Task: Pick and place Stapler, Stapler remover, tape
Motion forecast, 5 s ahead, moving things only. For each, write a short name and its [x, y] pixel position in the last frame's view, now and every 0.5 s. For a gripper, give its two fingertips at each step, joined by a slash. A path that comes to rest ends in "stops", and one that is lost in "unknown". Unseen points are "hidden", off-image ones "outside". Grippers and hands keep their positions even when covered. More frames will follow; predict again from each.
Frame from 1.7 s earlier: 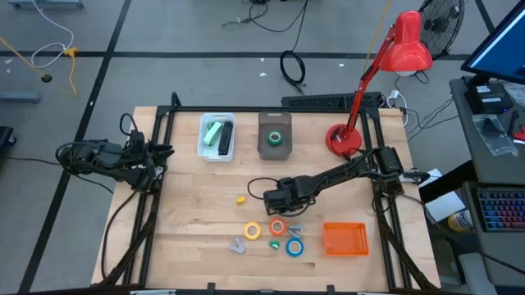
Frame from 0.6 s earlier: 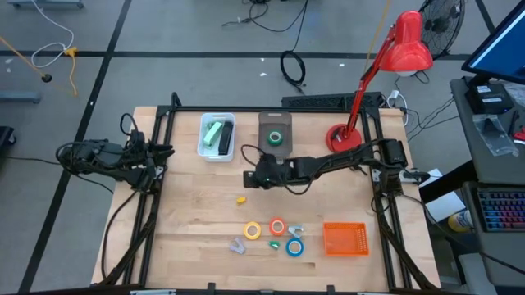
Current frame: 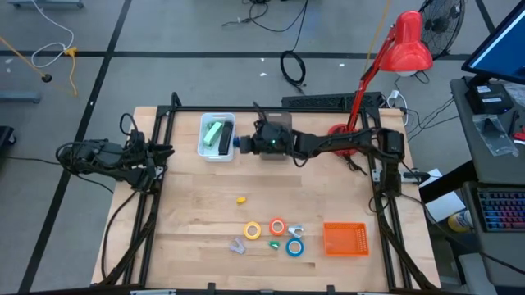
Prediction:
small blue stapler: [237, 142] [232, 135] [228, 130] [227, 132] [226, 133] [226, 135] stops
robot's left gripper: [173, 147]/[175, 151] [173, 147]/[175, 151] [173, 146]/[175, 150] [170, 137]/[173, 140] [193, 135]/[196, 139] [205, 133]/[209, 136] [223, 135]/[225, 137] [222, 133]/[224, 135] [220, 133]/[223, 137] [221, 135]/[223, 139] [223, 138]/[224, 141]
robot's right gripper: [234, 143]/[236, 143] [231, 128]/[232, 127] [227, 129]/[228, 128] [227, 135]/[228, 134] [226, 135]/[228, 134] [225, 142]/[227, 140] [224, 144]/[226, 142] [224, 144]/[226, 143] [223, 142]/[224, 141] stops

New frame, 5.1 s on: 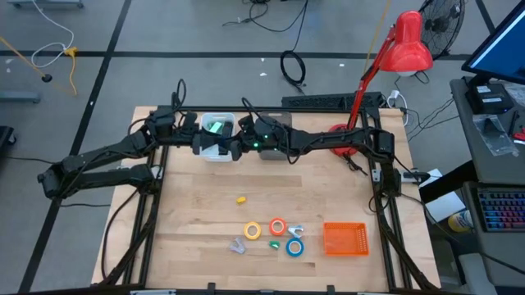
small blue stapler: [222, 137] [222, 136] [221, 136] [221, 136] [221, 136] [220, 135] [217, 132] [208, 129] [210, 137] hidden hidden
robot's left gripper: [223, 138]/[224, 141] [223, 141]/[223, 143] [224, 140]/[224, 142] [224, 141]/[223, 142] [223, 141]/[223, 142] [221, 137]/[221, 138] [217, 130]/[217, 131] [210, 125]/[211, 126] [214, 134]/[216, 134] [214, 140]/[215, 141] [214, 142]/[216, 143]
robot's right gripper: [220, 140]/[221, 139] [219, 137]/[221, 136] [220, 133]/[221, 133] [219, 132]/[221, 131] [219, 133]/[222, 131] [218, 132]/[222, 129] [219, 131]/[224, 127] [226, 135]/[231, 131] [229, 134]/[229, 134] [228, 132]/[228, 132] [261, 127]/[261, 127]

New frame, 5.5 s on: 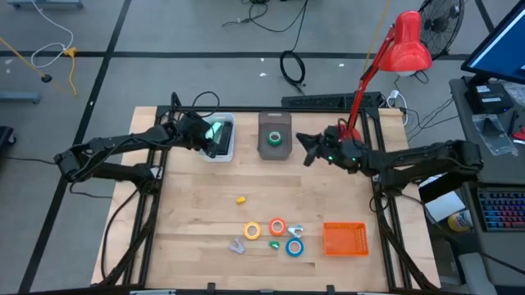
robot's left gripper: [215, 144]/[218, 146] [217, 141]/[220, 144] [218, 153]/[219, 157] [221, 179]/[222, 185] [232, 187]/[234, 193] [238, 196]/[240, 202] [238, 199]/[241, 205] [239, 198]/[242, 204] [240, 199]/[243, 204] [239, 194]/[243, 199] [238, 189]/[246, 199]
robot's right gripper: [297, 134]/[297, 134] [298, 138]/[298, 138] [298, 138]/[298, 138] [298, 139]/[298, 139] [298, 140]/[298, 140] [298, 141]/[298, 141] [308, 154]/[308, 154] [316, 163]/[316, 163] [320, 162]/[320, 162] stops

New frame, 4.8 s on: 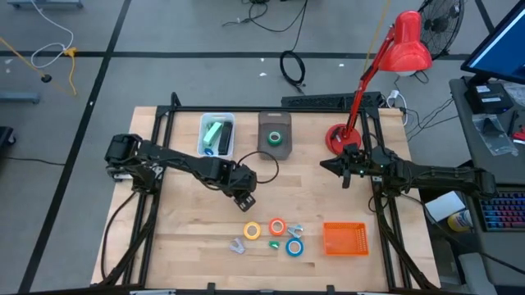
robot's left gripper: [239, 191]/[245, 198] [237, 193]/[245, 204] [237, 198]/[242, 206] [239, 201]/[240, 203] [242, 168]/[243, 171] [209, 128]/[211, 130] [211, 139]/[213, 141] [211, 140]/[212, 141] [213, 143]/[215, 144] [212, 146]/[214, 148] [209, 144]/[216, 149]

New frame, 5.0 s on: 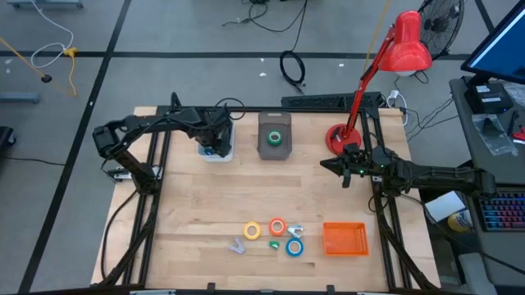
robot's left gripper: [209, 144]/[216, 149] [209, 145]/[217, 150] [211, 149]/[219, 154] [211, 148]/[219, 154] [208, 145]/[221, 155] [211, 135]/[225, 147] [215, 139]/[226, 152] [215, 142]/[228, 153] [217, 143]/[225, 149] [212, 142]/[217, 146] [209, 142]/[218, 148]

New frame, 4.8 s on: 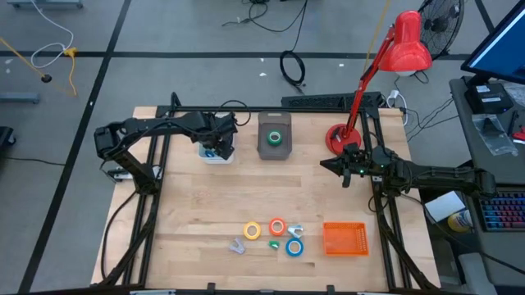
robot's left gripper: [209, 142]/[218, 149] [212, 144]/[214, 145] [212, 144]/[217, 147] [212, 136]/[217, 138] [210, 137]/[215, 139] [207, 135]/[218, 140] [206, 134]/[220, 142] [206, 132]/[221, 141] [218, 123]/[231, 133] [235, 138]/[244, 151] [251, 182]/[256, 199]

